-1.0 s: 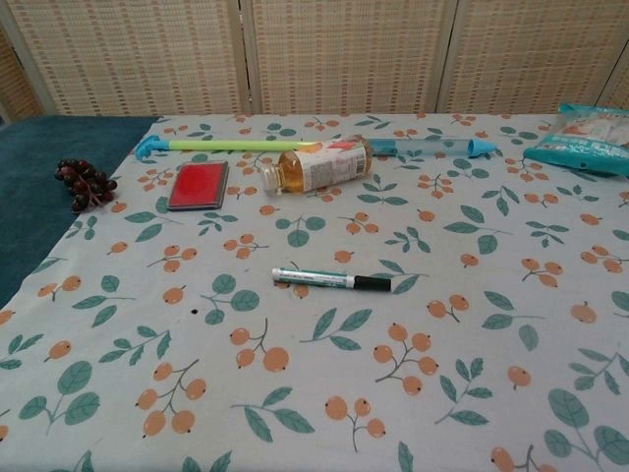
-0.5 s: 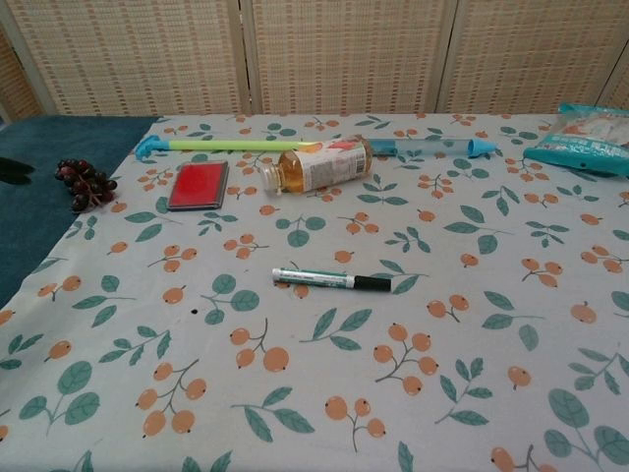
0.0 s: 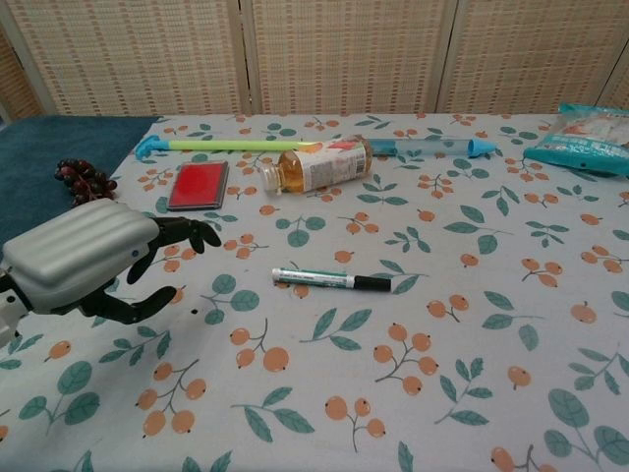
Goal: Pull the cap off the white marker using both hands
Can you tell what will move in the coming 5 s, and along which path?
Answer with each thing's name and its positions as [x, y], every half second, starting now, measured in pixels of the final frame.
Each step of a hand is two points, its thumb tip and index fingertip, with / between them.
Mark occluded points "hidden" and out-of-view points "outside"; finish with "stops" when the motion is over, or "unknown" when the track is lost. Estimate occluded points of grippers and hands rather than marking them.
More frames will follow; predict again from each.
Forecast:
white marker: [322, 279] [322, 279] [322, 279] [322, 279] [324, 266] [332, 237] [336, 242] [340, 244] [348, 247] [349, 251] [350, 253]
black marker cap: [372, 284] [372, 284] [372, 284] [372, 284] [377, 267] [390, 231] [398, 238] [403, 242] [413, 246] stops
left robot hand: [174, 290]/[218, 245] [241, 290]/[278, 254] [278, 283]/[309, 254] [292, 287]/[311, 269] [295, 274]/[308, 259] [300, 250]/[313, 231] [302, 253]/[317, 235] [304, 255]/[319, 237] [310, 258]/[326, 240] [310, 262]/[327, 244] [311, 264]/[327, 246]
right robot hand: outside outside outside outside outside [533, 260]/[505, 198] [450, 249]/[434, 206] [419, 257]/[410, 227] [411, 259]/[408, 237] stops

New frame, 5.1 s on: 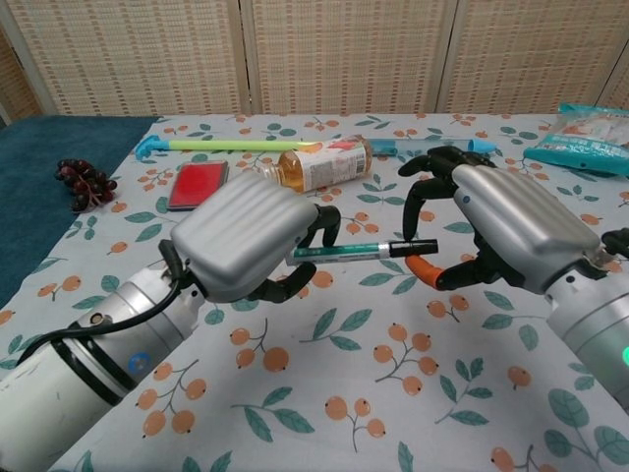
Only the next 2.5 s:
white marker: [350, 253] [344, 250] [339, 249] [290, 251] [253, 268] [263, 283]
black marker cap: [414, 248] [405, 230] [412, 222] [445, 211] [439, 273] [405, 278]
left robot hand: [312, 265]/[327, 247] [310, 269]/[324, 250] [305, 268]/[318, 249] [257, 265]/[272, 248] [220, 280]/[237, 265] [219, 276]/[262, 232]
right robot hand: [408, 259]/[408, 240] [402, 241]/[402, 222] [409, 233]/[410, 214] [440, 222]/[444, 204] [436, 283]/[437, 265] [447, 266]/[432, 213]

